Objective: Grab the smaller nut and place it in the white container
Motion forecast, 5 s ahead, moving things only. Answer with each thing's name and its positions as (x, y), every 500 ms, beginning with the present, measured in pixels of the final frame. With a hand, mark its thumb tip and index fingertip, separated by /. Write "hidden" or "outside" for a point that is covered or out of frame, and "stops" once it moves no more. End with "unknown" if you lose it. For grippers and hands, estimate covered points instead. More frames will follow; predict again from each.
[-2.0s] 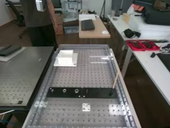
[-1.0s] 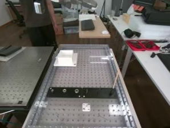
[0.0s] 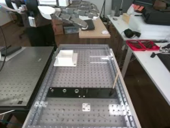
five-fingered robot hand: (87, 27)/(96, 16) (79, 40)/(90, 30) (66, 61)/(78, 50) (61, 79)/(71, 69) (58, 91)/(68, 81) (60, 95)/(68, 85) (61, 98)/(69, 89) (61, 101)/(69, 92) (60, 103)/(69, 94) stops
human hand, gloved on the left: outside outside (29, 4)/(32, 2) (25, 14)/(29, 12) (24, 21)/(27, 19) (25, 25)/(28, 22) (25, 27)/(28, 25) (26, 29)/(29, 27) (26, 30)/(29, 27) stops
human hand, bare on the right: (55, 29)/(55, 32) outside outside (41, 32)/(42, 35) (38, 35)/(40, 38) stops

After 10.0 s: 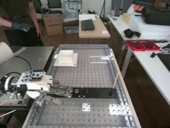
five-fingered robot hand: (64, 104)/(71, 95) (64, 104)/(72, 96) (64, 103)/(72, 94) (67, 93)/(74, 84) (73, 73)/(78, 66) (79, 55)/(82, 50) (80, 49)/(83, 45) (84, 51)/(86, 46) (94, 47)/(99, 40) (104, 46)/(111, 38) (102, 46)/(110, 37)
human hand, gloved on the left: (27, 31)/(31, 27) (27, 31)/(31, 27) (27, 30)/(31, 26) (29, 24)/(33, 20) (31, 20)/(37, 15) outside outside outside outside outside outside
human hand, bare on the right: (38, 35)/(41, 37) (38, 35)/(41, 37) (38, 35)/(41, 37) (38, 35)/(41, 37) (39, 35)/(41, 37) (40, 35)/(42, 37) outside outside (73, 21)/(76, 20) (65, 9)/(67, 7) outside

